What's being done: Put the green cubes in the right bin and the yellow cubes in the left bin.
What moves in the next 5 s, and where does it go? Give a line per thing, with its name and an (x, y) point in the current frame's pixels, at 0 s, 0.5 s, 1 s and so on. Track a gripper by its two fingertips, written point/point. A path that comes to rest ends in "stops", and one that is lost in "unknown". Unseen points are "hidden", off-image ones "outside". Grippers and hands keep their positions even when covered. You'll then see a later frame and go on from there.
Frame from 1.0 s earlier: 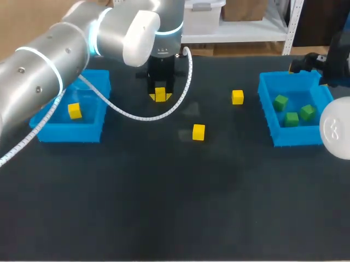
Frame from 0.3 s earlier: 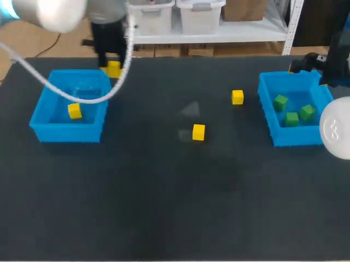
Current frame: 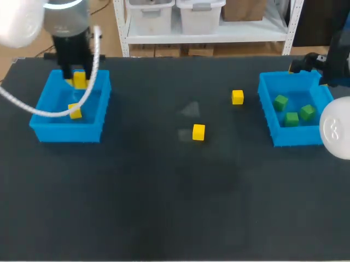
yellow cube: (80, 80) (70, 127) stops
yellow cube: (199, 132) (199, 132) (199, 132) (199, 132) (198, 132) (195, 125) (178, 91) (119, 70) (87, 90) (97, 108) (97, 108)
robot's left gripper: (73, 84)/(85, 85) (73, 78)/(105, 81) (148, 96)/(175, 108) (183, 118)/(209, 130) (182, 126)/(210, 136) (185, 133)/(198, 138) (178, 93)/(188, 96) (108, 72)/(120, 72) (68, 90)/(85, 88) (125, 81)/(157, 82) (196, 85)/(224, 92)

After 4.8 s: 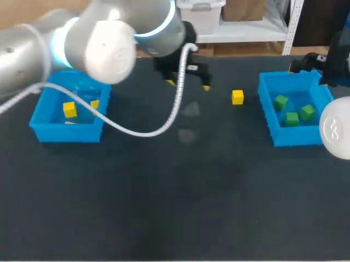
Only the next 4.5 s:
yellow cube: (237, 97) (237, 97) (237, 97) (237, 97) (237, 97) (237, 97) (229, 84) (189, 64) (118, 60) (75, 58)
robot's left gripper: (177, 83)/(206, 88) (215, 88)/(240, 101) (219, 84)/(234, 103) (227, 82)/(232, 104) (234, 87)/(237, 109) (236, 94)/(238, 107) (232, 86)/(235, 94) (190, 45)/(197, 51) (100, 29)/(110, 34) (63, 71)/(75, 76)

